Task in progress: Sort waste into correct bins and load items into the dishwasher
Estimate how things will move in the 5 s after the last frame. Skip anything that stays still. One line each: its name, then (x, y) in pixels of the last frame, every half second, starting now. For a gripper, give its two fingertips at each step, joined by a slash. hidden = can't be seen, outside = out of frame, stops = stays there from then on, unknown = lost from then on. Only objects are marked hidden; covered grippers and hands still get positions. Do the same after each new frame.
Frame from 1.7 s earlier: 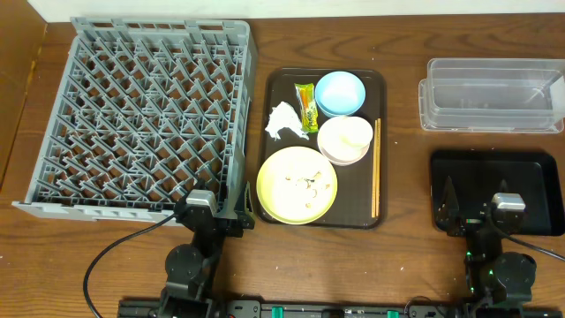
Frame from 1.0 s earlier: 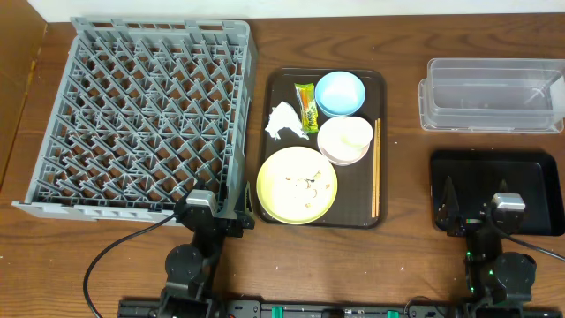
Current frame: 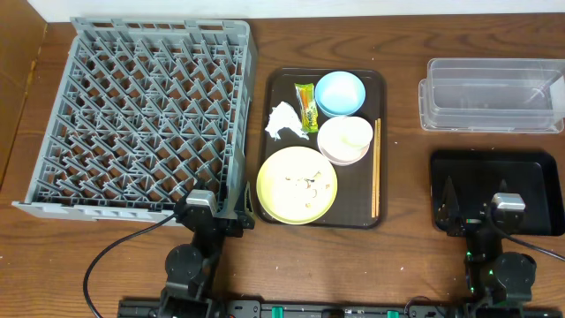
left gripper: (196, 179)/(248, 182) (227, 180)/(260, 193) (250, 176)/(270, 194) (242, 160)/(269, 169) (240, 156)/(249, 184) (241, 146)/(248, 175) (244, 129)/(250, 159) (250, 117)/(256, 147) (254, 113)/(260, 144) (263, 104)/(267, 137) (279, 106)/(280, 139)

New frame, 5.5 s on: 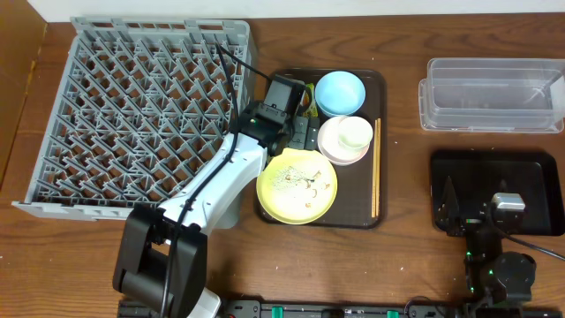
left gripper: (298, 110)/(296, 143) (305, 115)/(300, 148) (305, 110)/(298, 143) (305, 105)/(297, 138) (305, 100)/(298, 134) (308, 96)/(303, 129) (309, 97)/(304, 128) (309, 100)/(304, 130) (310, 101)/(305, 131) (311, 102)/(306, 131) (302, 98)/(299, 129)

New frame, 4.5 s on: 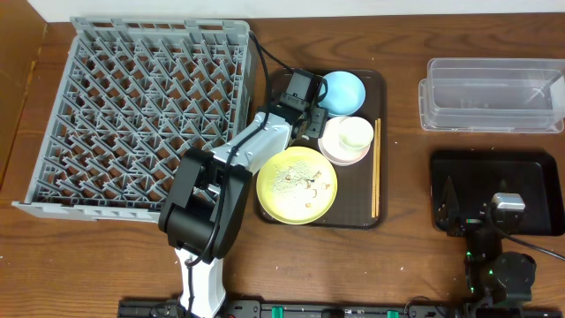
left gripper: (311, 102)/(306, 131) (302, 98)/(298, 128) (293, 97)/(290, 128) (286, 99)/(284, 129) (288, 102)/(287, 131) (290, 103)/(289, 131) (299, 83)/(299, 112) (308, 87)/(306, 115) (315, 90)/(312, 118) (315, 93)/(312, 116) (314, 98)/(312, 113)

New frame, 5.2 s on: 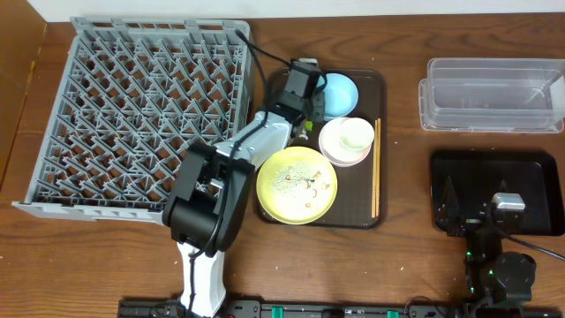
left gripper: (312, 97)/(311, 110) (304, 89)/(303, 105) (319, 91)/(316, 113) (336, 101)/(330, 126) (332, 102)/(324, 130) (336, 118)/(323, 151) (367, 136)/(350, 167) (369, 141)/(354, 167) (368, 138)/(355, 162) (365, 133)/(352, 159) (354, 123)/(341, 152)

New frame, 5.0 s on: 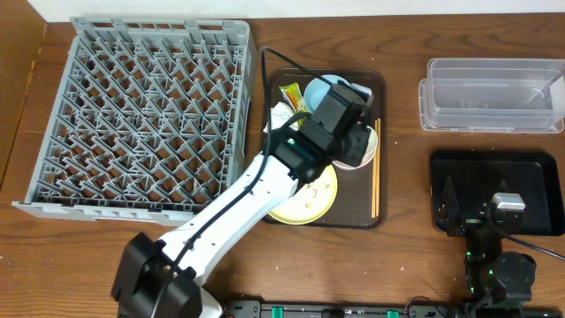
white cup: (360, 142) hidden hidden hidden (252, 79) (220, 88) (188, 98) (185, 107) (178, 114) (173, 125) (170, 135)
left gripper: (353, 122)/(341, 151) (362, 132)/(347, 161) (364, 140)/(351, 163) (364, 135)/(353, 156) (288, 87)/(281, 111) (216, 75)/(214, 97) (181, 85)/(183, 107) (177, 94)/(180, 115) (169, 101)/(173, 122) (165, 109)/(170, 135) (146, 118)/(147, 145)

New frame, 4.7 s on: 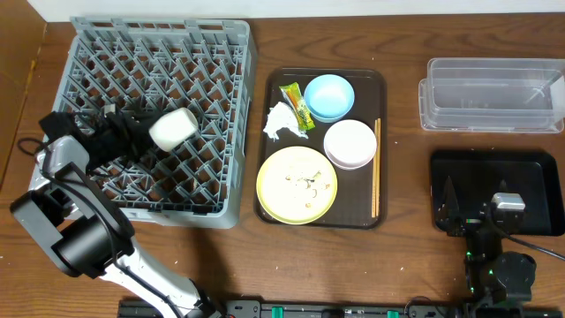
white cup: (173, 129) (169, 137) (166, 144) (166, 145) (166, 145) (166, 146) (165, 149) (164, 150) hidden hidden hidden
left gripper: (166, 112)/(170, 140) (136, 122)/(135, 148) (115, 128)/(110, 155) (135, 126)/(129, 151) (156, 123)/(148, 146) (171, 122)/(161, 144) (169, 122)/(159, 144) (173, 122)/(161, 145) (206, 118)/(188, 147) (237, 119)/(219, 151) (266, 126)/(254, 159)

